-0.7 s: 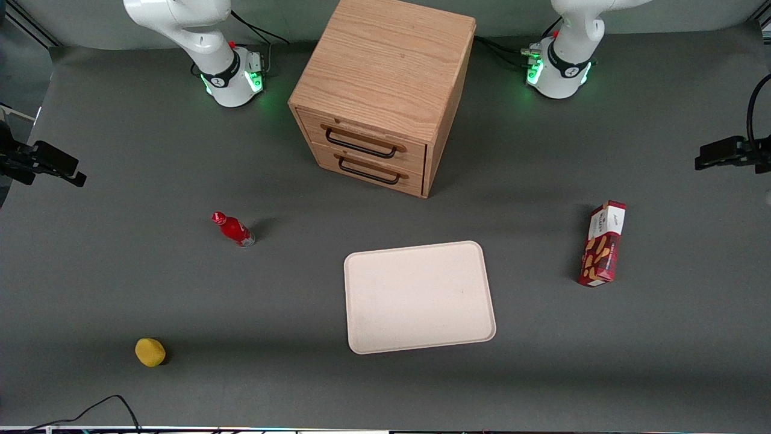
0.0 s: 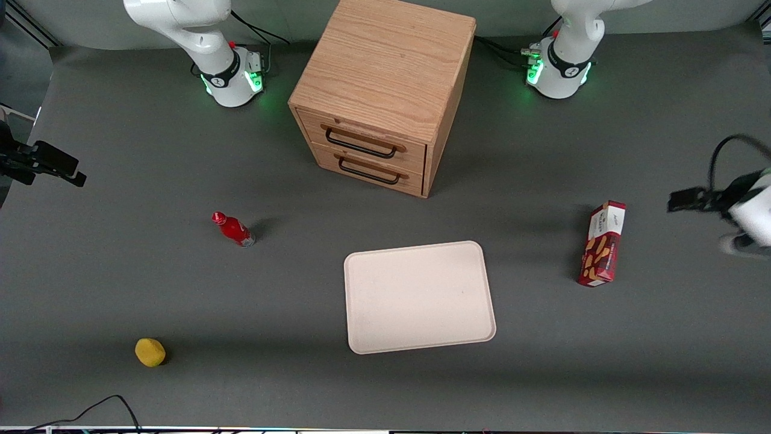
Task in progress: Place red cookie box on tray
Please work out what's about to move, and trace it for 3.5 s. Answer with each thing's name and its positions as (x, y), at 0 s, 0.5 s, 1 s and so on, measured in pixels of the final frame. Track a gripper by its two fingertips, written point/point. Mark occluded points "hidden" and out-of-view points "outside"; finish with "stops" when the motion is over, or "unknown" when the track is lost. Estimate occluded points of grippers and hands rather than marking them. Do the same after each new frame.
red cookie box: (602, 244) (602, 244) (599, 236) (594, 226) (590, 217) (494, 256) (476, 276) (473, 275)
right gripper: (725, 245)/(761, 251) (617, 248)/(645, 252) (598, 243)/(625, 245) (597, 236)/(624, 236) (595, 229)/(622, 227) (490, 266)/(510, 261) (471, 282)/(487, 278) (469, 282)/(489, 278)

